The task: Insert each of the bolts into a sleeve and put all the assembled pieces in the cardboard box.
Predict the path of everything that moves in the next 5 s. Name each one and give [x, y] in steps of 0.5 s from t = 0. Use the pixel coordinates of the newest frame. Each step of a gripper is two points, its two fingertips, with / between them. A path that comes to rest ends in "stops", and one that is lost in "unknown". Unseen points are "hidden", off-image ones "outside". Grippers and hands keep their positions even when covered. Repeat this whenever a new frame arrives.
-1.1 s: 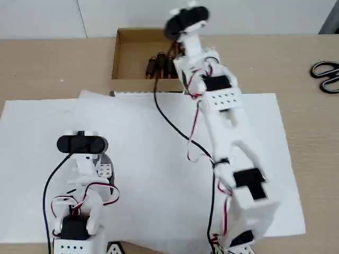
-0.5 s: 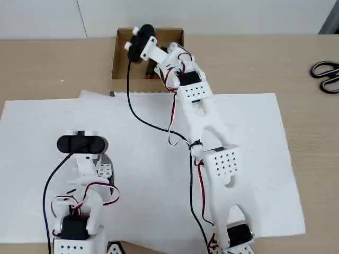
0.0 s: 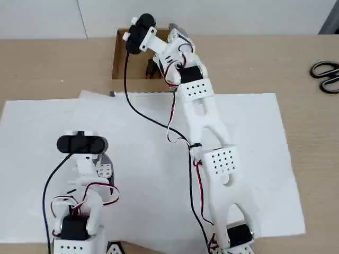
right gripper: [162, 52]/[172, 25] [166, 53]/[179, 31] [179, 59]/[189, 48] [201, 67]/[209, 63] [233, 110]/[238, 109] [236, 144]/[241, 144] [231, 156]/[236, 156] [229, 159]/[234, 159] stops

